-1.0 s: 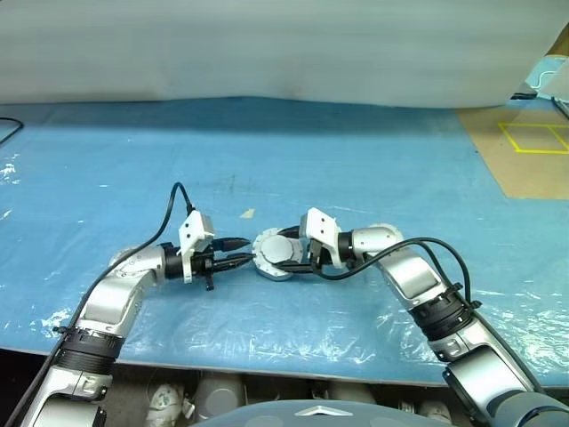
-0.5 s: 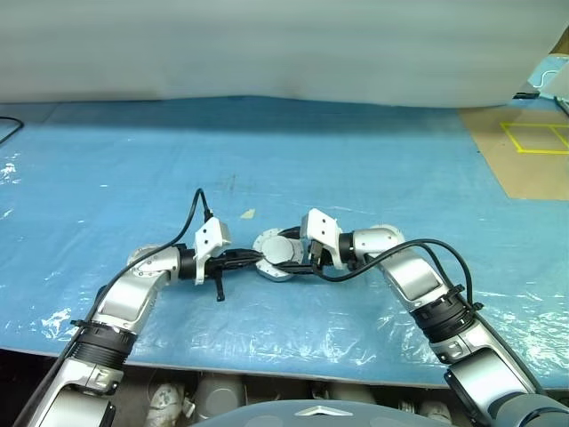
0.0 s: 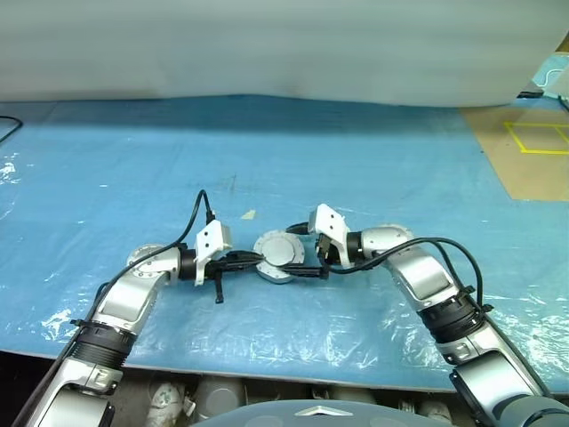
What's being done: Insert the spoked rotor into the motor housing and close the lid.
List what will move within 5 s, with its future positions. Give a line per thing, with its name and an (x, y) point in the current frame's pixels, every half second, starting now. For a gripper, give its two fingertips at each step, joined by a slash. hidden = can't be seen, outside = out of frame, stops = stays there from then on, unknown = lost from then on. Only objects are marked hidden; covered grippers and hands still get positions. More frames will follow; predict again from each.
round silver motor housing with lid: (279, 256) (280, 256) (280, 256) (278, 254) (276, 252) (269, 249) (264, 211) (261, 189) (259, 173) (254, 176) (250, 179)
left gripper: (263, 256)/(266, 259) (264, 256)/(266, 259) (264, 256)/(266, 259) (261, 257)/(264, 259) (260, 257)/(263, 259) (254, 251)/(256, 253) (241, 193)/(244, 192) (236, 182)/(238, 177) (236, 185)/(236, 175) (244, 183)/(245, 172) (253, 181)/(255, 168)
right gripper: (285, 230)/(276, 267) (303, 244)/(299, 260) (308, 261)/(307, 259) (298, 257)/(296, 252) (293, 254)/(290, 248) (286, 252)/(283, 245) (282, 214)/(280, 206) (280, 192)/(277, 184) (280, 176)/(276, 167) (276, 178)/(272, 169) (271, 180)/(268, 171)

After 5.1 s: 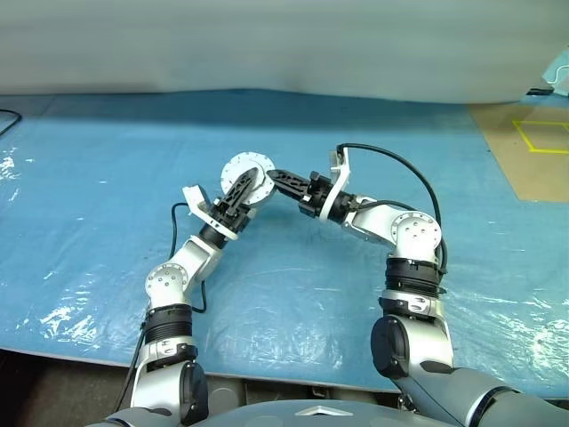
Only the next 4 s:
round silver motor housing with lid: (249, 180) (252, 170) (235, 156) (172, 148) (190, 165) (190, 170) (187, 172) stops
left gripper: (254, 181)/(257, 167) (258, 170)/(261, 157) (241, 156)/(242, 143) (179, 151)/(179, 137) (197, 164)/(199, 150) (143, 176)/(142, 165) (181, 123)/(195, 124) (267, 173)/(287, 190) (264, 161)/(286, 175)
right gripper: (270, 181)/(267, 172) (275, 174)/(271, 164) (276, 171)/(271, 163) (285, 170)/(281, 166) (282, 177)/(279, 174) (279, 182)/(276, 179) (322, 160)/(305, 163) (358, 173)/(333, 182) (361, 166)/(333, 174)

